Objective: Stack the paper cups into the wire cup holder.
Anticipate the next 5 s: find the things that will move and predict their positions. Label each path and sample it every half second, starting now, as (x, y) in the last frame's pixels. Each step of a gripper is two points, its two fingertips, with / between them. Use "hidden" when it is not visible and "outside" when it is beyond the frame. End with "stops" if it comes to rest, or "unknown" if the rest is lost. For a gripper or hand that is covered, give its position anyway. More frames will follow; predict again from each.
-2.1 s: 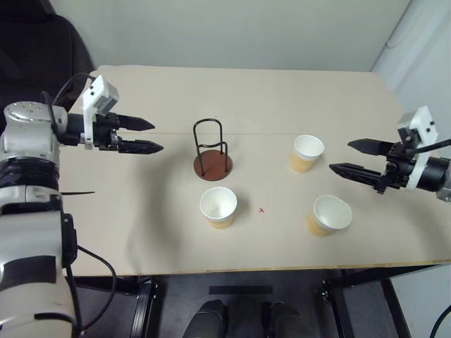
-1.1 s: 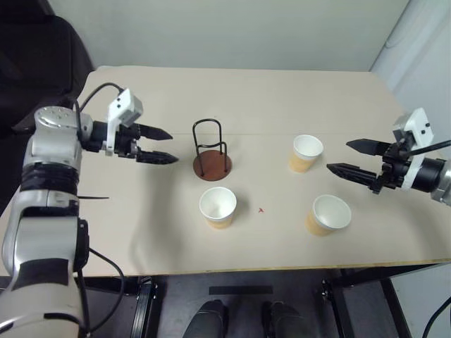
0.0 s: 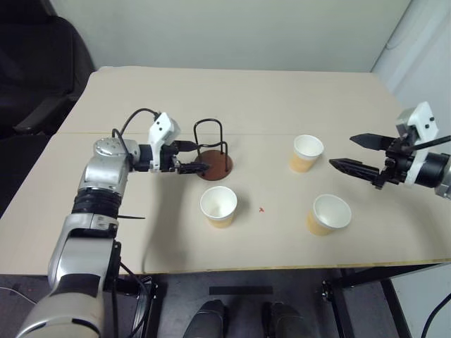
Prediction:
black wire cup holder with round wooden base: (212, 153) (218, 153) (234, 153) (254, 157) (268, 168) (276, 177) (277, 182) stops
left gripper: (199, 146)/(210, 167) (213, 157)/(216, 162) (230, 156)/(233, 159) (248, 159)/(250, 163) (260, 170)/(261, 174) (271, 174)/(272, 184) (273, 172)/(271, 190) (265, 158)/(263, 179) (252, 137)/(252, 158) (237, 119)/(239, 141) (235, 123)/(235, 146)
right gripper: (350, 139)/(328, 161) (349, 138)/(329, 160) (349, 141)/(329, 164) (353, 147)/(334, 172) (364, 151)/(345, 180) (366, 151)/(347, 180) (366, 149)/(347, 179) (364, 146)/(344, 175) (359, 143)/(340, 171) (351, 142)/(334, 170) (338, 140)/(326, 171)

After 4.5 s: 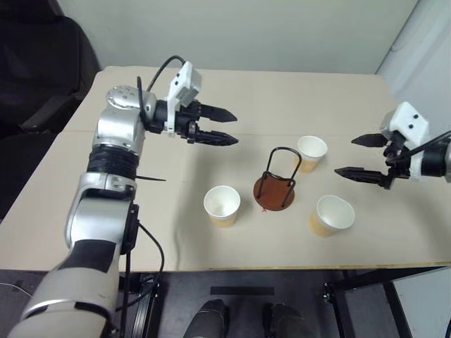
tan and white paper cup: (309, 154) (309, 154) (308, 154) (308, 154) (309, 154) (314, 154) (318, 138) (315, 108) (304, 137) (294, 151) (277, 178)
left gripper: (237, 119)/(239, 141) (235, 123)/(235, 146) (233, 127)/(232, 151) (233, 130)/(233, 153) (237, 131)/(235, 154) (237, 133)/(236, 157) (235, 135)/(234, 159) (230, 138)/(229, 161) stops
right gripper: (351, 142)/(334, 170) (338, 140)/(326, 171) (325, 140)/(318, 172) (318, 145)/(313, 173) (313, 150)/(309, 170) (315, 156)/(312, 165) (321, 140)/(318, 147) (324, 111)/(318, 120) (314, 141)/(309, 149) (302, 154)/(297, 162) (293, 150)/(292, 168)

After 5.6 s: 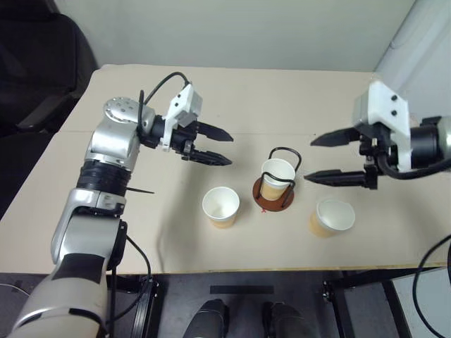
tan and white paper cup: (331, 216) (331, 216) (331, 216) (325, 214) (329, 185) (342, 138) (311, 123) (285, 143) (282, 149) (283, 159) (278, 171)
right gripper: (310, 144)/(304, 177) (319, 194)/(314, 226) (326, 211)/(323, 242) (320, 216)/(318, 232) (324, 191)/(321, 199) (339, 146)/(334, 154) (310, 132)/(304, 141) (284, 154)/(281, 162) (280, 160)/(278, 168) (280, 165)/(279, 174) (274, 147)/(272, 170)

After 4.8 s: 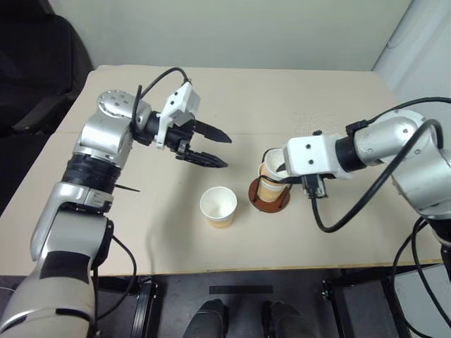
tan and white paper cup: (220, 207) (220, 207) (220, 207) (220, 207) (220, 207) (220, 207) (209, 210) (224, 178) (238, 146) (251, 138) (262, 142)
left gripper: (232, 142)/(228, 165) (233, 143)/(229, 167) (234, 159)/(226, 183) (234, 175)/(223, 198) (230, 182)/(218, 204) (233, 184)/(222, 206) (223, 202)/(221, 207) (236, 168)/(232, 174) (249, 134)/(244, 141) (263, 127)/(258, 133) (276, 133)/(272, 138)
right gripper: (276, 171)/(277, 182) (272, 112)/(266, 151) (293, 132)/(285, 171) (314, 153)/(304, 190) (321, 156)/(309, 192) (322, 156)/(311, 192) (322, 156)/(310, 192) (324, 156)/(312, 191) (326, 156)/(314, 191) (325, 159)/(313, 193) (325, 160)/(312, 194)

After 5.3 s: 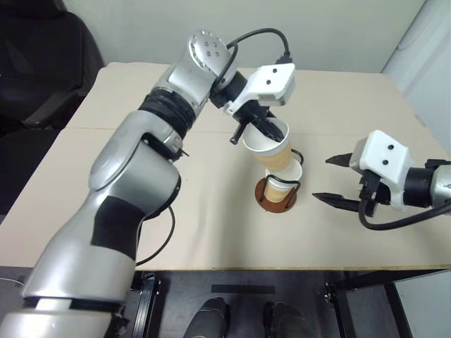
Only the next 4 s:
tan and white paper cup: (268, 144) (272, 147) (275, 151) (278, 154) (280, 157) (278, 160) (276, 164) (276, 167) (276, 171)
left gripper: (284, 136)/(280, 141) (288, 140)/(285, 145) (291, 144)/(288, 149) (294, 148)/(291, 152) (297, 151)/(294, 155) (294, 154)/(292, 158) (259, 139)/(264, 145) (204, 112)/(221, 121) (149, 85)/(178, 97)
right gripper: (325, 161)/(311, 194) (329, 160)/(315, 193) (333, 157)/(319, 190) (344, 146)/(327, 181) (360, 129)/(341, 167) (363, 130)/(343, 168) (369, 131)/(348, 164) (378, 130)/(354, 155) (386, 130)/(360, 146)

